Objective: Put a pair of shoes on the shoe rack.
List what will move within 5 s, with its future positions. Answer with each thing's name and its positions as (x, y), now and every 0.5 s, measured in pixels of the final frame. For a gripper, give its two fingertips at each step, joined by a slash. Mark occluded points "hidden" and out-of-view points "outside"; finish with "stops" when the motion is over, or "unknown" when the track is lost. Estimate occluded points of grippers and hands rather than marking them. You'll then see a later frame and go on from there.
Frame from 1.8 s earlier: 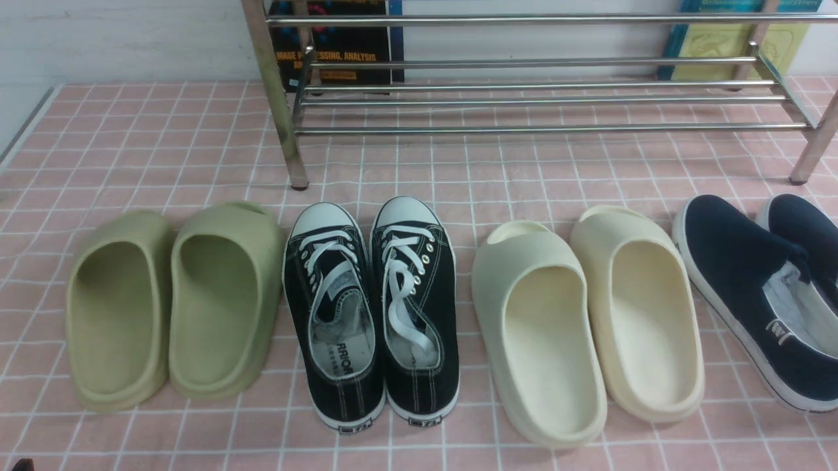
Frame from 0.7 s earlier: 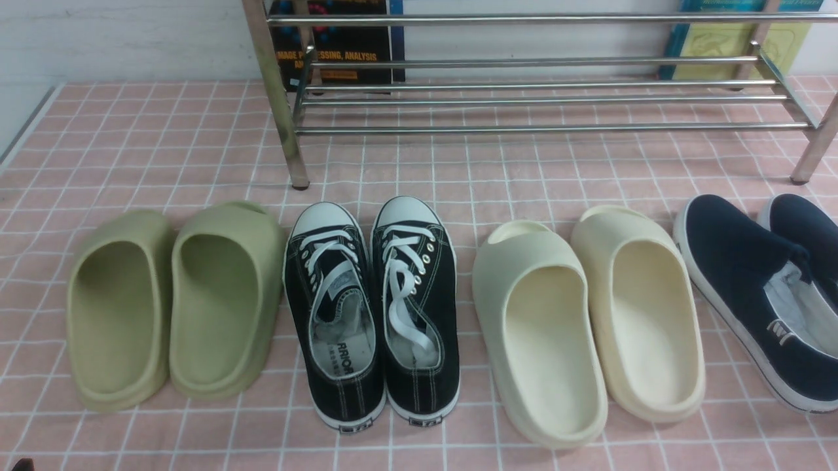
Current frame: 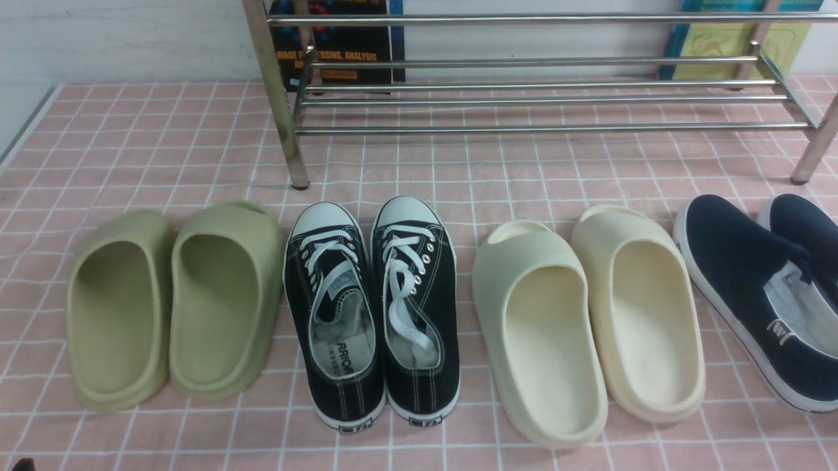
black lace-up sneaker: (333, 317) (333, 317) (333, 317) (333, 317) (333, 317) (333, 317) (330, 306) (336, 195) (368, 122) (384, 106) (385, 108)
robot's left gripper: outside/(32, 468) outside outside outside (128, 361)/(183, 372) (286, 325)/(346, 325) (326, 336)/(327, 336) (317, 166)/(318, 166) (358, 114)/(359, 114) (379, 96)/(382, 95) (356, 93)/(388, 83)

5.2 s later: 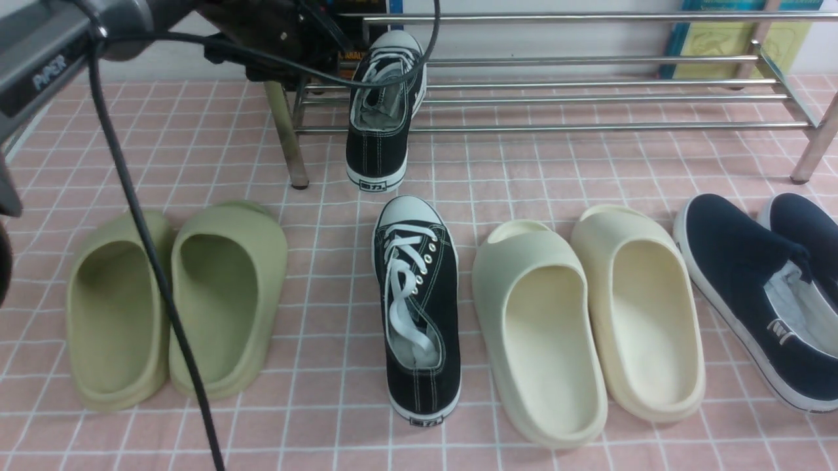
black lace-up sneaker: (385, 110) (385, 110) (388, 84) (380, 90) stops
black lace-up sneaker: (418, 310) (418, 310) (418, 310) (418, 310) (418, 310) (418, 310) (423, 279) (436, 203) (449, 127) (460, 108) (463, 119)
robot's left gripper: (329, 73)/(365, 67) (382, 175)/(382, 175) (406, 130)/(406, 130) (361, 120)/(373, 119) (311, 131)/(369, 135) (374, 306)/(431, 312) (406, 333)/(412, 333) (442, 196)/(446, 196) (461, 154)/(463, 153) (463, 129)/(467, 127) (446, 109)/(476, 97)

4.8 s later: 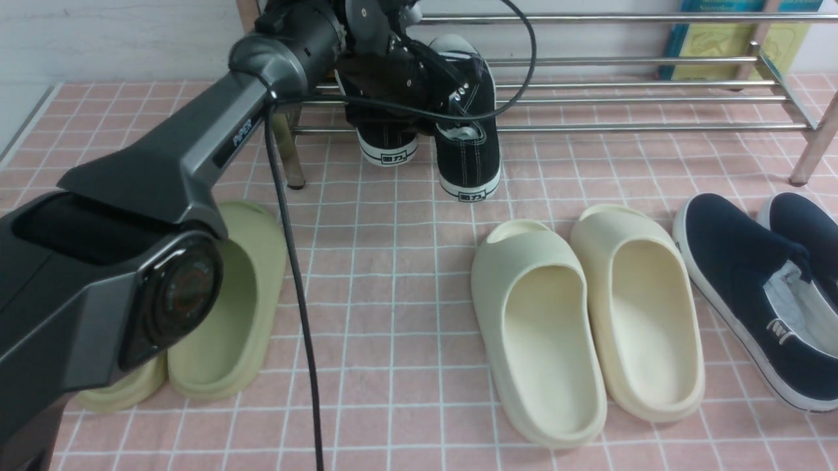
black lace-up sneaker: (463, 116) (463, 123) (462, 127) (462, 126) (460, 111) (454, 80) (447, 77) (445, 86) stops
robot's left gripper: (457, 124)/(475, 117) (434, 90)/(458, 85) (452, 126)/(453, 126) (502, 243)/(502, 243) (508, 174)/(509, 175) (490, 117)/(491, 117) (469, 112)/(470, 112) (444, 59)/(445, 59) outside (55, 115)/(61, 116) outside

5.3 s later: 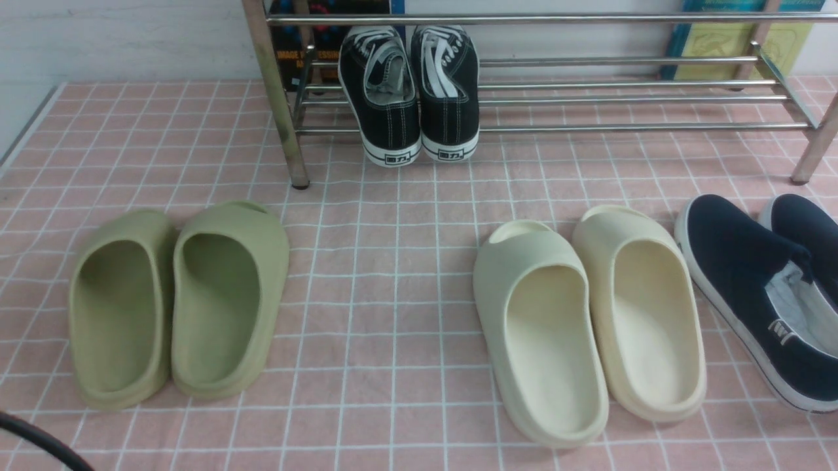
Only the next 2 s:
robot's left gripper: outside outside (16, 466)/(19, 466) (36, 466)/(39, 466) (36, 466)/(39, 466)

